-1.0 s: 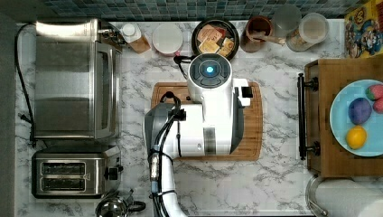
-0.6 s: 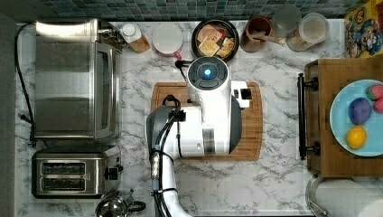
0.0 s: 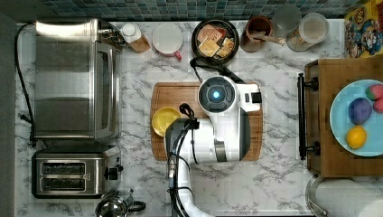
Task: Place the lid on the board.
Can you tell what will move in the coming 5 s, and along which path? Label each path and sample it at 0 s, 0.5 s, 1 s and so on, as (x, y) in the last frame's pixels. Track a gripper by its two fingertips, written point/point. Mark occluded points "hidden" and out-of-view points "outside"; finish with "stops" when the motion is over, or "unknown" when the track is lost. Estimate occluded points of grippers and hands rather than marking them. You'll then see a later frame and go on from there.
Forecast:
gripper: (230, 108)/(226, 104) (245, 120)/(241, 117) (249, 131)/(246, 127) (247, 123)/(243, 118) (252, 127)/(237, 111) (255, 126)/(239, 106) (256, 126)/(239, 106) (252, 126)/(235, 107) stops

